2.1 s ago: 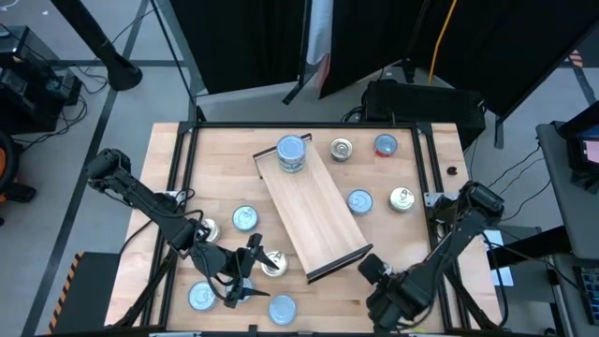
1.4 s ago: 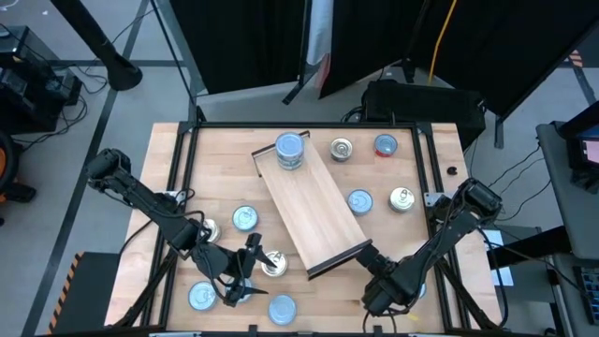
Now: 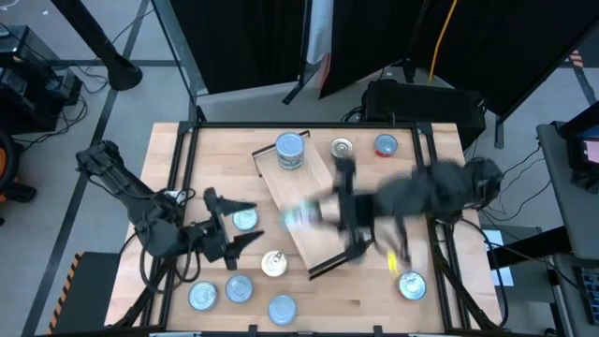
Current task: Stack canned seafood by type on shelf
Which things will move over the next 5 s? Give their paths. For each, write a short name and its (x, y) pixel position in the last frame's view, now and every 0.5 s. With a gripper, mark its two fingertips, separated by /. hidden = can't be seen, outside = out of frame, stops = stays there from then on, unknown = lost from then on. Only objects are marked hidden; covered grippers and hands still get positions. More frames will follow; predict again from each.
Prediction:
green-labelled tuna can: (299, 216) (287, 130) (282, 129) (283, 134) (285, 135) (286, 137) (289, 138) stops
robot's left gripper: (258, 205)/(265, 231) (247, 174)/(262, 197) (247, 175)/(261, 197) (247, 175)/(261, 197) (247, 175)/(261, 197) (248, 176)/(262, 198) (248, 176)/(262, 198) (248, 176)/(262, 198) (248, 176)/(262, 198) (269, 223)/(267, 251) (267, 267)/(265, 284)
robot's right gripper: (308, 215)/(307, 202) (297, 106)/(300, 99) (287, 129)/(289, 125) (287, 127)/(289, 124) (290, 130)/(292, 126) (290, 132)/(293, 128) (291, 135)/(295, 130) (288, 142)/(293, 130) (287, 134)/(293, 119) (337, 156)/(339, 136) (354, 215)/(359, 199)

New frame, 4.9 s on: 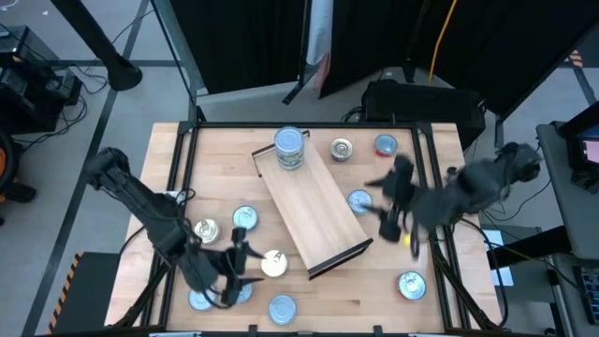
blue tuna can: (282, 310) (282, 310) (282, 310) (282, 310) (281, 310) (279, 310) (271, 298) (266, 291) stops
blue tuna can: (239, 288) (239, 288) (239, 288) (239, 288) (239, 288) (239, 287) (228, 280) (221, 276) hidden (220, 276) (220, 276)
robot's left gripper: (268, 260)/(265, 279) (265, 285)/(265, 291) (268, 304)/(268, 304) (270, 312)/(269, 312) (269, 309)/(269, 309) (268, 302)/(268, 302) (262, 287)/(262, 287) (248, 269)/(248, 269) (251, 294)/(255, 300) (255, 283)/(269, 297) (257, 283)/(271, 297)
robot's right gripper: (359, 204)/(364, 186) (345, 227)/(348, 217) (347, 237)/(348, 231) stops

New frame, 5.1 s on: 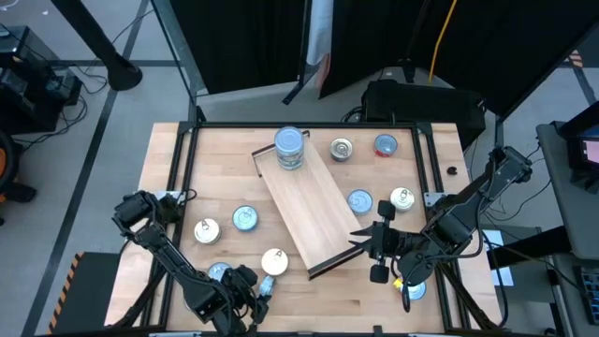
blue tuna can: (266, 289) (259, 288) (261, 268) (280, 203) (295, 135) hidden hidden hidden hidden hidden hidden
robot's left gripper: (257, 282)/(271, 297) (258, 286)/(264, 294) (246, 279)/(251, 287) (280, 185)/(285, 195) (287, 123)/(288, 133) (291, 128)/(290, 137) (288, 130)/(287, 139) (287, 127)/(285, 137) (287, 126)/(285, 140) (287, 128)/(286, 148) (283, 130)/(283, 150)
robot's right gripper: (350, 240)/(351, 234) (350, 240)/(351, 234) (350, 240)/(351, 234) (350, 239)/(351, 233) (355, 235)/(355, 229) (354, 221)/(353, 216) (354, 216)/(354, 211) stops

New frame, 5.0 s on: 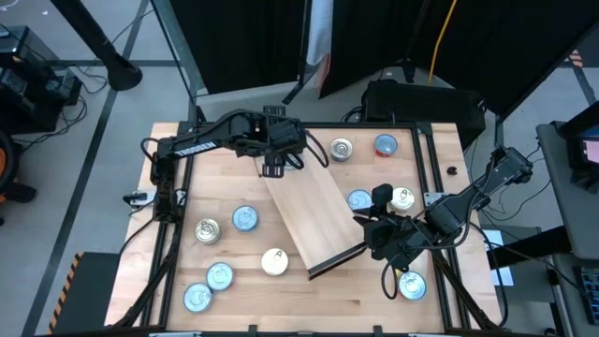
robot's left gripper: (283, 130)/(283, 150) (282, 133)/(283, 153) (276, 181)/(277, 205) (263, 226)/(266, 250) (261, 224)/(267, 244) (253, 217)/(259, 235) (255, 223)/(258, 235) (240, 215)/(240, 215) (236, 226)/(236, 226) stops
robot's right gripper: (354, 216)/(354, 211) (355, 216)/(355, 211) (356, 215)/(356, 209) (364, 206)/(365, 201) (373, 198)/(374, 192) (391, 168)/(391, 168) (387, 174)/(387, 174) (389, 170)/(389, 170) (388, 173)/(388, 173) stops

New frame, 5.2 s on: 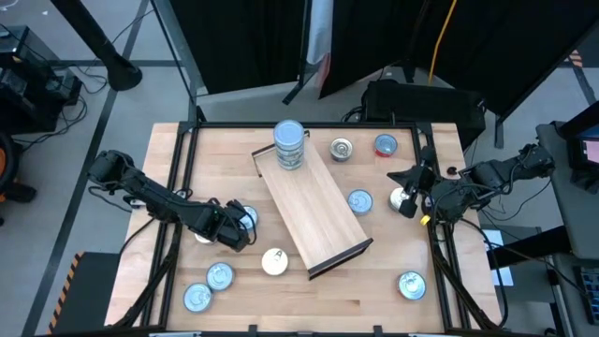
robot's left gripper: (236, 223)/(236, 223) (237, 224)/(237, 224) (236, 226)/(236, 226) (239, 229)/(239, 229) (235, 231)/(235, 231) (232, 235)/(232, 235) (233, 239)/(233, 239) (244, 253)/(244, 254) (238, 221)/(238, 239) (238, 219)/(231, 236) (238, 227)/(234, 235)

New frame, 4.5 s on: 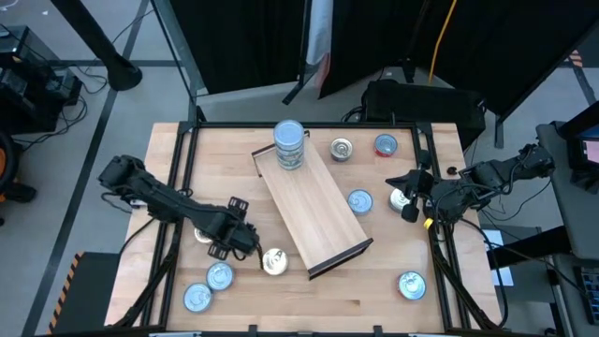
robot's left gripper: (238, 219)/(231, 236) (238, 227)/(234, 235) (268, 222)/(267, 232) (303, 188)/(309, 196) (309, 190)/(315, 195) (302, 184)/(311, 188) (291, 182)/(306, 191) (289, 187)/(303, 200) (308, 202)/(318, 217) (303, 195)/(309, 201) (301, 195)/(307, 201)
robot's right gripper: (386, 181)/(386, 181) (386, 181)/(386, 181) (384, 181)/(384, 181) (379, 182)/(379, 182) (379, 189)/(379, 189) (379, 192)/(379, 192) (379, 202)/(379, 202) (374, 209)/(374, 209) (340, 195)/(340, 195) (337, 196)/(337, 196) (323, 196)/(323, 196)

